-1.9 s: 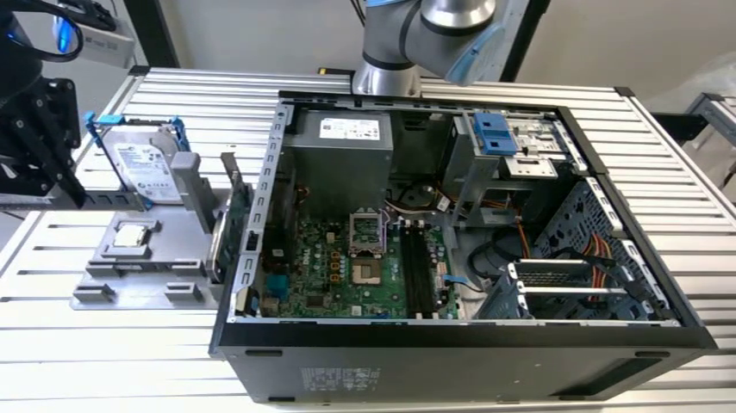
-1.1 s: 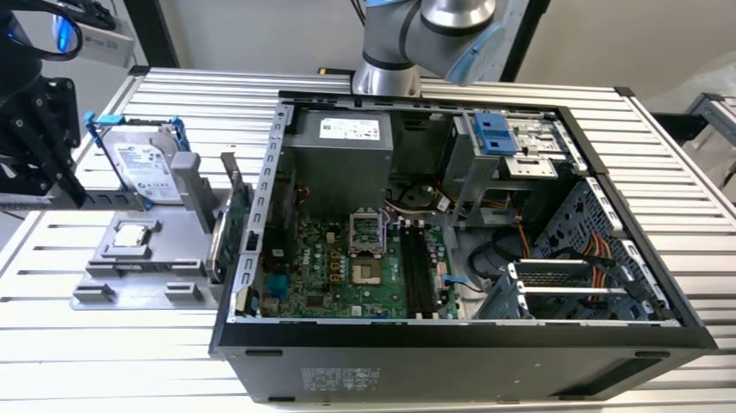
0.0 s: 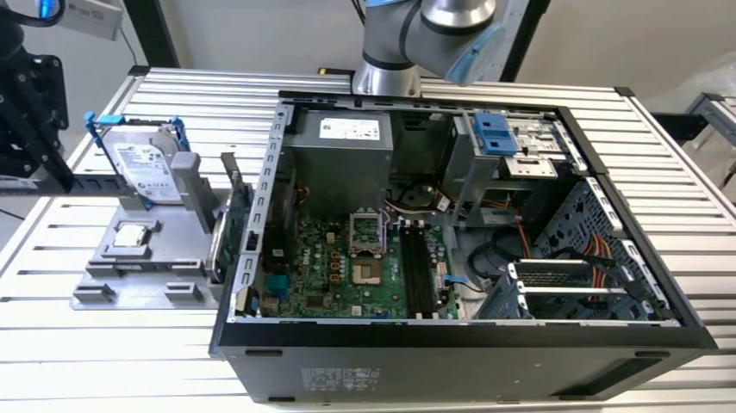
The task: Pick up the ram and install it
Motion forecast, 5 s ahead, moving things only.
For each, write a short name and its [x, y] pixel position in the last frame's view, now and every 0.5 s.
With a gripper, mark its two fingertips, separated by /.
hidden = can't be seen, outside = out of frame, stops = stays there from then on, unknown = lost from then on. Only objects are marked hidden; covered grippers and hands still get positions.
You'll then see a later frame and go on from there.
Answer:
RAM stick: [46, 185] [44, 182] [46, 180] [56, 180] [66, 181] [75, 181] [85, 181] [94, 181] [102, 181] [110, 181] [117, 181]
gripper: [64, 188]/[64, 188] [59, 182]/[59, 182] [59, 181]/[59, 181] [62, 181]/[62, 181] [71, 181]/[71, 181] [80, 181]/[80, 181] [93, 182]/[93, 182] [107, 182]/[107, 182] [115, 182]/[115, 182] [122, 182]/[122, 182] [130, 182]/[130, 182]

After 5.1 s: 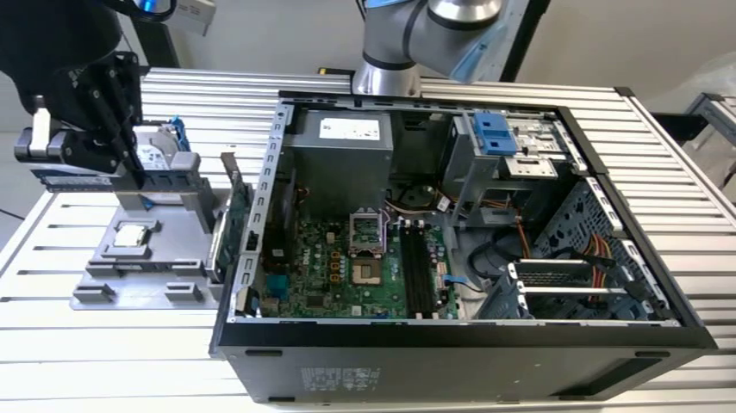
RAM stick: [118, 181] [126, 181] [129, 181] [133, 181] [142, 181] [154, 182] [167, 182] [179, 182] [192, 182] [205, 182] [218, 182]
gripper: [132, 182]/[132, 182] [139, 182]/[139, 182] [145, 182]/[145, 182] [146, 182]/[146, 182] [153, 182]/[153, 182] [166, 183]/[166, 183] [178, 183]/[178, 183] [190, 183]/[190, 183] [202, 183]/[202, 183] [215, 183]/[215, 183] [230, 184]/[230, 184]

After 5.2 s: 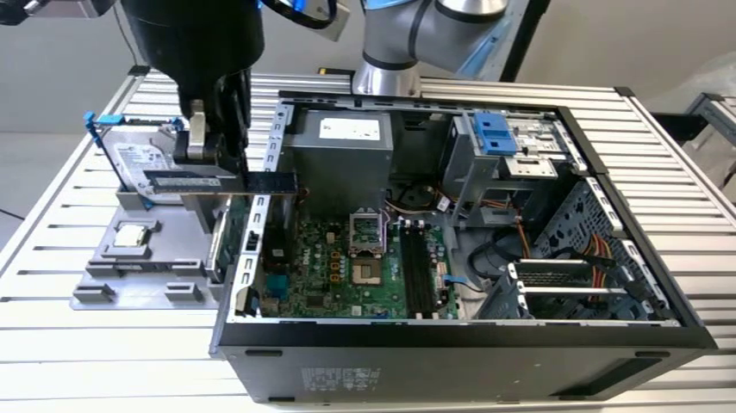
RAM stick: [223, 182] [240, 182] [258, 182] [272, 182] [285, 182] [298, 181] [310, 181] [322, 180] [334, 178] [346, 177] [358, 176]
gripper: [235, 184]/[235, 184] [250, 184]/[250, 184] [267, 184]/[267, 184] [283, 184]/[283, 184] [297, 185]/[297, 185] [311, 185]/[311, 185] [322, 184]/[322, 184] [333, 183]/[333, 183] [344, 181]/[344, 181] [357, 180]/[357, 180] [367, 179]/[367, 179]

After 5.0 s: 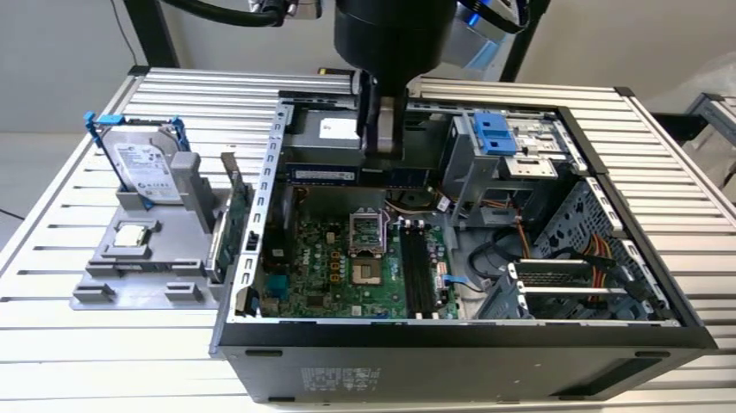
RAM stick: [358, 176] [368, 176] [376, 174] [381, 172] [383, 169] [390, 166] [395, 165] [399, 165] stops
gripper: [367, 179]/[367, 179] [377, 178]/[377, 178] [387, 177]/[387, 177] [391, 175]/[391, 175] [393, 173]/[393, 173] [396, 169]/[396, 169] [404, 168]/[404, 168] [408, 168]/[408, 168] stops

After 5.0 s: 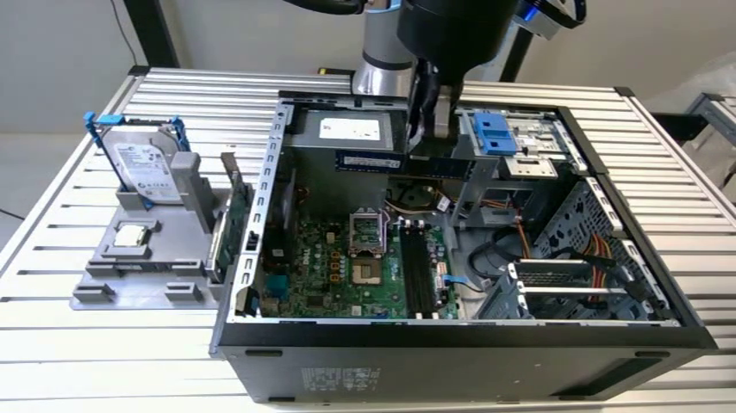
RAM stick: [405, 165] [407, 165] [395, 163] [388, 161] [384, 161] [383, 161] [383, 161] [383, 161] [386, 164] [388, 169] [390, 173]
gripper: [413, 168]/[413, 168] [416, 167]/[416, 167] [401, 166]/[401, 166] [399, 166]/[399, 166] [394, 166]/[394, 166] [394, 166]/[394, 166] [392, 165]/[392, 165] [392, 165]/[392, 165] [393, 167]/[393, 167] [397, 171]/[397, 171] [400, 176]/[400, 176]

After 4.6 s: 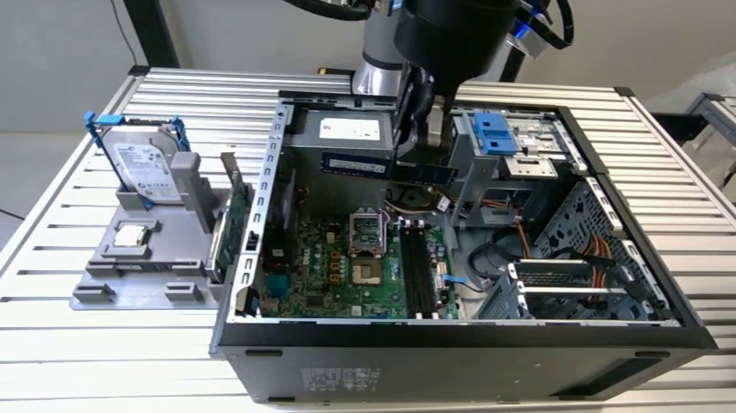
RAM stick: [389, 170] [391, 174] [392, 177] [393, 178] [393, 179] [394, 181] [395, 184] stops
gripper: [397, 172]/[397, 172] [400, 176]/[400, 176] [403, 180]/[403, 180] [403, 182]/[403, 182] [403, 182]/[403, 182] [403, 182]/[403, 182] [404, 185]/[404, 185] [406, 188]/[406, 188] stops

